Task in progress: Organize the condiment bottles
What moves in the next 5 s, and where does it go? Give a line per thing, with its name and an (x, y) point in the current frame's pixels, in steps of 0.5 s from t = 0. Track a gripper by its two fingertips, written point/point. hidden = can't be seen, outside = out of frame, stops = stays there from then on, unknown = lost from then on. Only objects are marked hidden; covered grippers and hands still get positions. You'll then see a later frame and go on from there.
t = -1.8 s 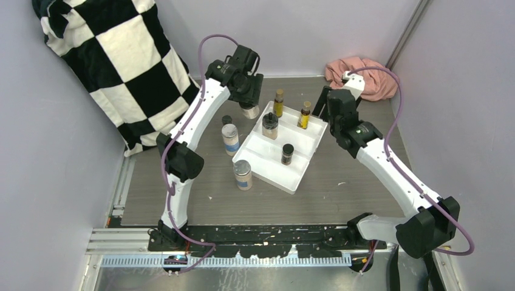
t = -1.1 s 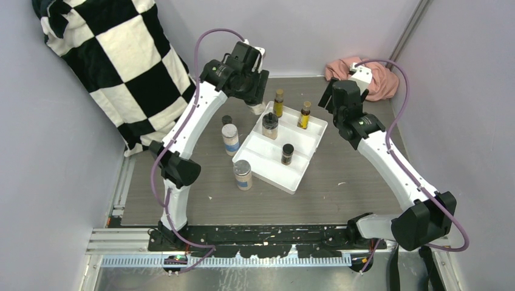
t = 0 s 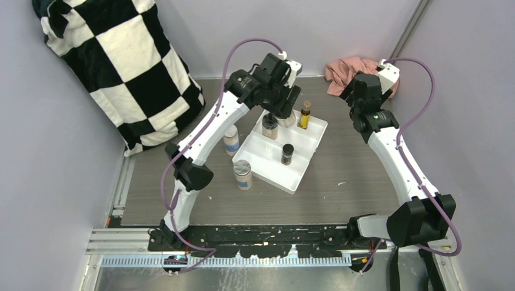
black-capped jar of pale powder: (286, 115) (289, 124) (293, 129) (294, 132) stops
robot's left gripper: (274, 107)/(289, 115) (282, 118)/(295, 125) (287, 122)/(300, 130) (290, 125)/(302, 133) (291, 129)/(303, 137) (290, 129)/(302, 137) (290, 129)/(302, 138) (289, 128)/(304, 139) (290, 126)/(305, 139) (259, 88)/(285, 99) (228, 105)/(253, 109)
robot's right gripper: (351, 90)/(368, 100) (354, 88)/(370, 99) (352, 89)/(368, 100) (358, 91)/(373, 102) (362, 90)/(376, 102) (361, 89)/(375, 101) (360, 89)/(375, 101) (360, 89)/(375, 101) (360, 89)/(375, 101) (364, 84)/(379, 97) (361, 88)/(376, 100)

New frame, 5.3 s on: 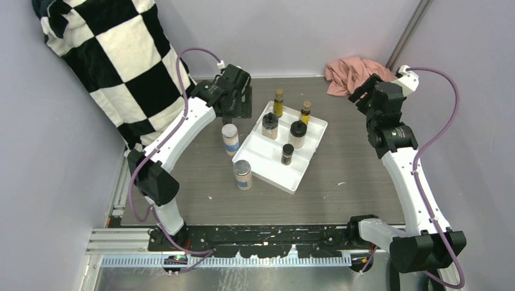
silver-lidded jar with blue label: (230, 139) (230, 139) (230, 139) (230, 139) (230, 139) (230, 138) (233, 131) (248, 133) (263, 145) (271, 159) (276, 166)
robot's left gripper: (222, 115)/(245, 115) (222, 125)/(244, 126) (221, 130)/(242, 131) (219, 132)/(241, 133) (223, 134)/(237, 134) (222, 133)/(236, 133) (219, 124)/(235, 125) (237, 122)/(253, 127) (256, 132)/(269, 142) (265, 147)/(276, 158) (272, 156)/(282, 168)

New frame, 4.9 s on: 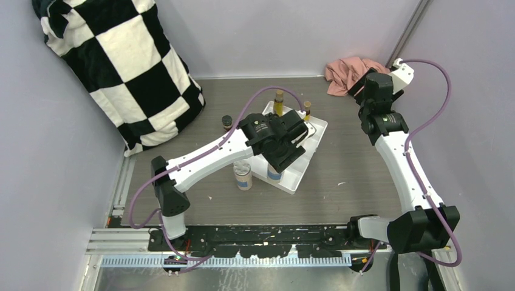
robot's left gripper: (271, 156)/(281, 168) (275, 158)/(284, 170) (276, 154)/(286, 166) (275, 156)/(285, 168) (275, 158)/(284, 170) (276, 158)/(286, 169) (271, 155)/(284, 169) (269, 153)/(283, 168) (265, 137)/(283, 152) (233, 117)/(259, 128) (194, 122)/(222, 124)
robot's right gripper: (360, 85)/(376, 97) (363, 83)/(379, 95) (361, 83)/(377, 96) (360, 82)/(376, 94) (361, 81)/(376, 94) (360, 82)/(376, 94) (360, 82)/(376, 94) (359, 82)/(375, 94) (355, 73)/(371, 85) (320, 59)/(339, 65) (272, 77)/(291, 75)

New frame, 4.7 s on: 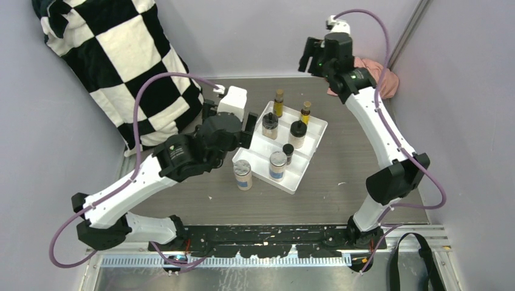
robot's left gripper: (221, 118)/(248, 126) (185, 123)/(214, 123) (175, 129)/(202, 126) (174, 131)/(201, 129) (177, 132)/(203, 130) stops
robot's right gripper: (301, 62)/(320, 65) (261, 82)/(279, 79) (235, 100)/(252, 93) (222, 120)/(237, 111) (220, 125)/(235, 116) (217, 126)/(231, 116) (216, 125)/(230, 116) (220, 124)/(232, 116) stops

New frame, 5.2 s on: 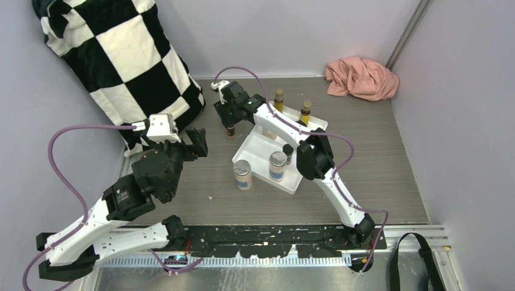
small brown spice bottle with black cap: (229, 126) (231, 128) (233, 129) (234, 129) (234, 129) (234, 129) (234, 129) (233, 129) (231, 129) (232, 129) (240, 125)
robot's right gripper: (224, 123)/(232, 118) (225, 123)/(233, 118) (227, 126)/(235, 120) (225, 127)/(237, 118) (228, 128)/(239, 120) (228, 126)/(238, 120) (228, 127)/(238, 120) (227, 128)/(237, 121) (227, 130)/(235, 124) (227, 128)/(235, 123) (235, 126)/(244, 120)

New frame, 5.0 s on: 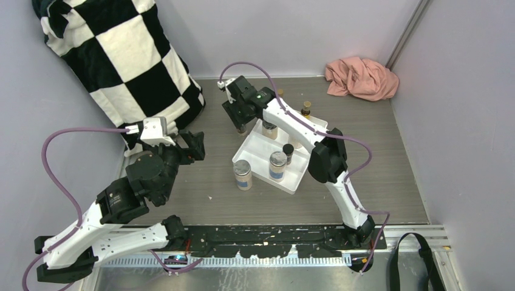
small brown spice bottle with black cap: (241, 125) (249, 131) (254, 137) (256, 141) (257, 142) stops
robot's right gripper: (235, 125)/(244, 119) (242, 125)/(251, 120) (249, 135)/(258, 130) (253, 141)/(262, 135) stops

